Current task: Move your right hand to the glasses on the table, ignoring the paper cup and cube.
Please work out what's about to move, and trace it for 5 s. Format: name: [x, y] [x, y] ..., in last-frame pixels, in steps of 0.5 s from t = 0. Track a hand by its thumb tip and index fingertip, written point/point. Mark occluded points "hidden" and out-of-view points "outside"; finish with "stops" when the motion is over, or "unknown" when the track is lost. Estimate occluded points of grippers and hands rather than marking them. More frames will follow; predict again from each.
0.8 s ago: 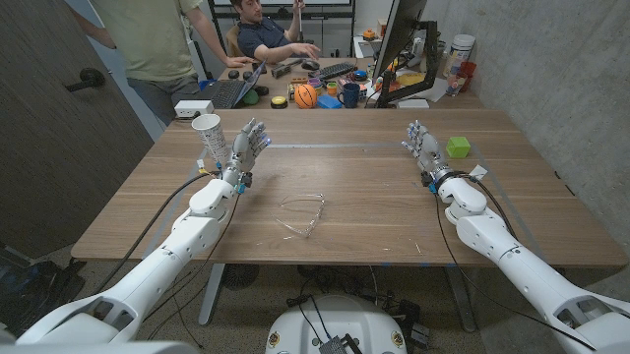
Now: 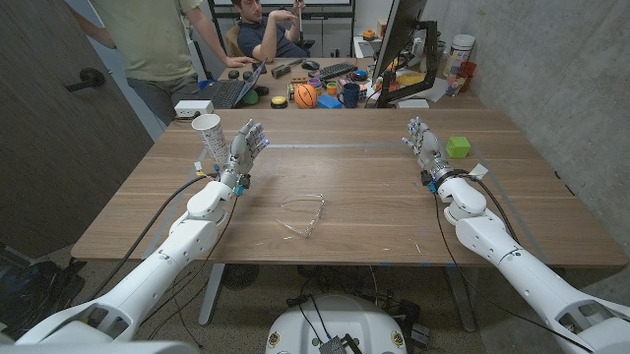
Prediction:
right robot hand: [417, 118]/[411, 121] [412, 105]/[406, 107] [407, 93]/[401, 92] [394, 86]/[391, 82] [377, 84]/[379, 73] [355, 98]/[357, 81] [333, 116]/[333, 92] [316, 134]/[314, 103] [304, 154]/[300, 119] [294, 173]/[286, 139] [286, 190]/[273, 157]

